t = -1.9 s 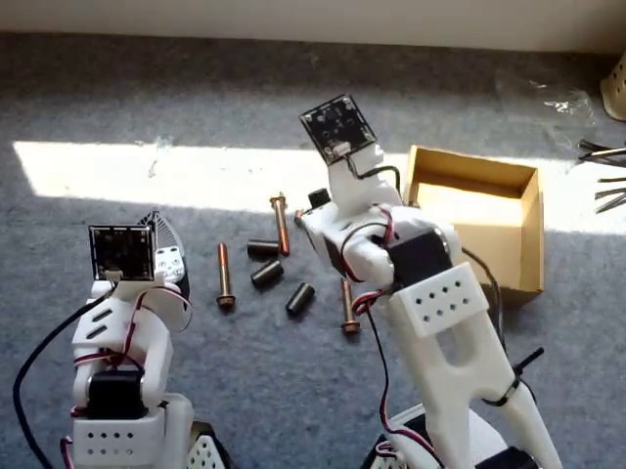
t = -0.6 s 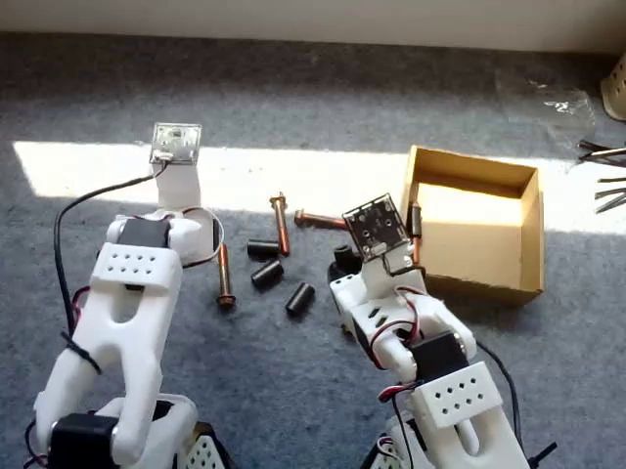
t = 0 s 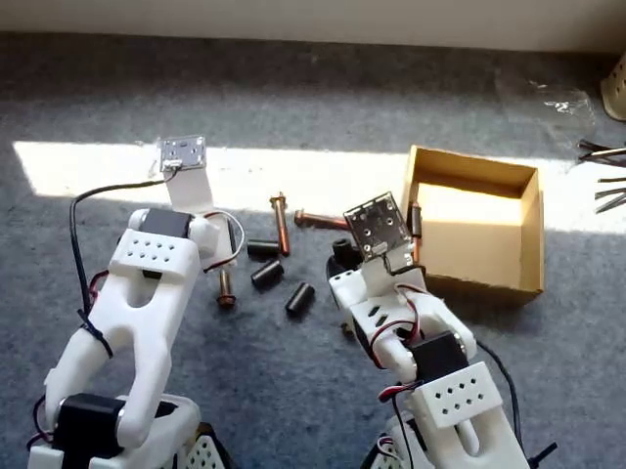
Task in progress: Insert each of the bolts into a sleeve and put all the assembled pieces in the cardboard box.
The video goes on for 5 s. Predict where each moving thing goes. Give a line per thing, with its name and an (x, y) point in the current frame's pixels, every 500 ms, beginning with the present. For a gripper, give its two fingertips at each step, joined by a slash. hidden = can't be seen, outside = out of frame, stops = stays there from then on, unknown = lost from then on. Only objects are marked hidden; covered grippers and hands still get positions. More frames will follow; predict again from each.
copper-colored bolt: (224, 277) (224, 277) (234, 273) (234, 273) (230, 272) (221, 270) (208, 244) (206, 241) (203, 248) (203, 255) (203, 259)
left gripper: (201, 252)/(224, 250) (205, 266)/(231, 264) (214, 279)/(241, 278) (224, 282)/(243, 281) (221, 280)/(237, 283) (210, 277)/(225, 283) (190, 244)/(198, 256) (186, 236)/(189, 251) (183, 235)/(185, 252) (180, 229)/(183, 250) (180, 212)/(190, 230)

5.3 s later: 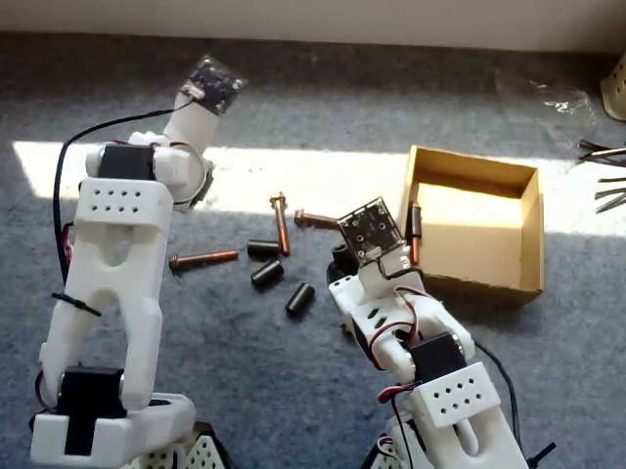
left gripper: (181, 191)/(202, 203) (172, 227)/(198, 221) (170, 236)/(190, 222) (168, 245)/(182, 224) (162, 241)/(178, 220) (156, 230)/(174, 210) (171, 259)/(189, 241) (179, 270)/(196, 250) (178, 275)/(194, 252) (181, 280)/(195, 255) (174, 271)/(183, 254)

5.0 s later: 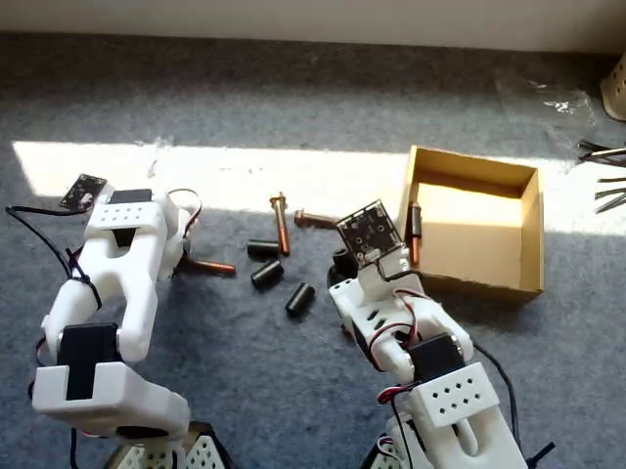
copper-colored bolt: (202, 265) (202, 266) (202, 266) (202, 266) (202, 266) (194, 261) (186, 256) (177, 251) (190, 222) (199, 200) (199, 191)
black cylindrical sleeve: (345, 262) (345, 262) (345, 262) (345, 262) (345, 262) (345, 262) (344, 261) (343, 261) (323, 263) (307, 263) (299, 259)
left gripper: (174, 271)/(183, 254) (188, 280)/(200, 256) (187, 280)/(198, 257) (183, 279)/(193, 257) (175, 275)/(182, 256) (175, 260)/(184, 248) (174, 245)/(187, 241) (174, 230)/(189, 234) (188, 200)/(203, 204) (196, 179)/(212, 183) (193, 173)/(210, 176)
right gripper: (332, 268)/(356, 257) (332, 268)/(356, 257) (332, 268)/(356, 257) (332, 268)/(356, 257) (332, 268)/(356, 257) (331, 267)/(355, 256) (330, 266)/(355, 256) (330, 266)/(354, 255) (309, 267)/(333, 255) (294, 266)/(316, 253) (285, 261)/(307, 250)

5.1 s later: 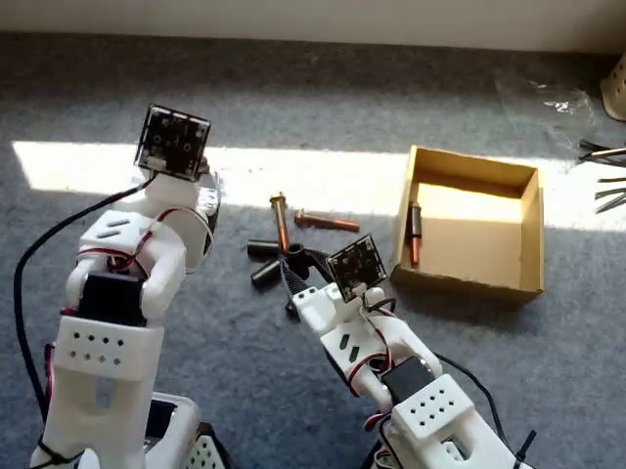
copper-colored bolt: (200, 190) (209, 182) (229, 184) (231, 186) (252, 192) (254, 193) (256, 194) (256, 194) (258, 195) (261, 197) (266, 204)
black cylindrical sleeve: (298, 259) (289, 253) (287, 250) (284, 251) (285, 249) (278, 255) (284, 249) (279, 255) (279, 255) (280, 250) (282, 249)
left gripper: (193, 172)/(210, 175) (201, 168)/(220, 170) (219, 169)/(241, 171) (221, 171)/(244, 173) (241, 177)/(265, 178) (244, 178)/(267, 179) (245, 180)/(269, 181) (246, 180)/(269, 181) (247, 181)/(271, 182) (250, 182)/(274, 183) (253, 188)/(276, 190)
right gripper: (284, 260)/(306, 249) (275, 256)/(298, 244) (272, 252)/(295, 239) (271, 254)/(294, 239) (271, 255)/(294, 238) (266, 261)/(287, 243) (272, 255)/(293, 238) (267, 261)/(287, 241) (267, 261)/(287, 241) (269, 255)/(288, 236) (270, 253)/(291, 234)

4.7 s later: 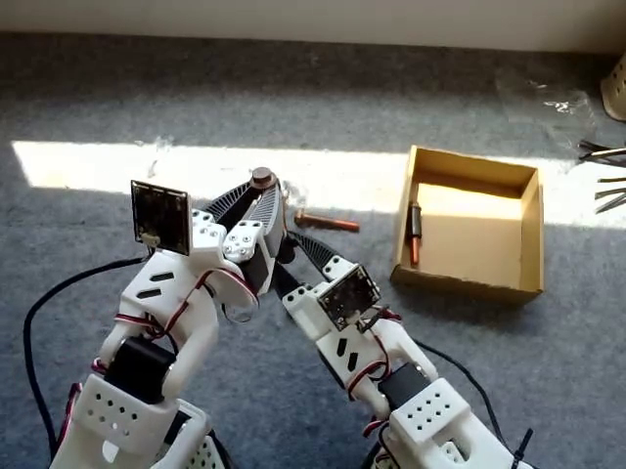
copper-colored bolt: (264, 198) (267, 208) (277, 210) (287, 211) (297, 213) (315, 223) (348, 220) (388, 217) (421, 205) (440, 191) hidden
black cylindrical sleeve: (283, 247) (282, 250) (288, 244) (294, 238) (300, 233) (316, 231) (348, 221) (388, 216) (422, 202) (441, 188) hidden
left gripper: (252, 183)/(276, 185) (254, 192)/(277, 195) (259, 194)/(285, 198) (263, 196)/(292, 201) (267, 198)/(300, 204) (258, 198)/(288, 204) (214, 195)/(229, 198) (180, 203)/(185, 203) (164, 214)/(169, 213) (153, 219)/(158, 218) (151, 222)/(156, 221)
right gripper: (271, 252)/(291, 233) (270, 254)/(291, 235) (277, 248)/(297, 230) (284, 242)/(303, 224) (291, 236)/(309, 218) (303, 234)/(324, 217) (335, 222)/(358, 212) (373, 217)/(399, 211) (408, 207)/(433, 203) (426, 206)/(448, 205) (414, 221)/(434, 221)

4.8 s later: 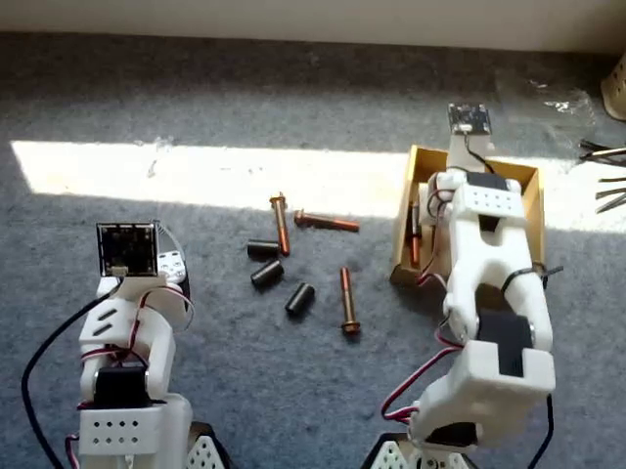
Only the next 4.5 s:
left gripper: (153, 222)/(158, 221) (150, 223)/(155, 221) (147, 224)/(152, 222) (144, 225)/(149, 223) (127, 230)/(132, 228) stops
right gripper: (423, 222)/(443, 222) (400, 221)/(421, 219) (378, 220)/(399, 216) (356, 219)/(378, 213) (310, 263)/(333, 257) (296, 289)/(321, 293) (290, 298)/(315, 305) stops

